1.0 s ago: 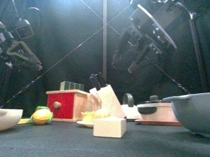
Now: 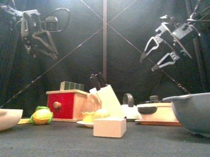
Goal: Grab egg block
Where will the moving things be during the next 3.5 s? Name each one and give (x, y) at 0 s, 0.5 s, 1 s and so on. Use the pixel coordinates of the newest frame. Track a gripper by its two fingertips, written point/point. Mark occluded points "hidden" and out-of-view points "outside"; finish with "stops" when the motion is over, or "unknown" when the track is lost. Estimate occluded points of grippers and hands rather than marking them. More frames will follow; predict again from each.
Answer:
left gripper: (56, 58)/(54, 59) (47, 73)/(45, 74) (38, 82)/(35, 83) (33, 93)/(30, 94) (29, 106)/(26, 106) (25, 118)/(22, 118) (23, 122)/(20, 122) (23, 123)/(19, 123)
right gripper: (141, 62)/(153, 70) (147, 62)/(158, 71) (150, 65)/(160, 74) (150, 65)/(160, 74) (151, 63)/(161, 73) (151, 62)/(161, 72) (152, 63)/(162, 73) (153, 65)/(163, 74)

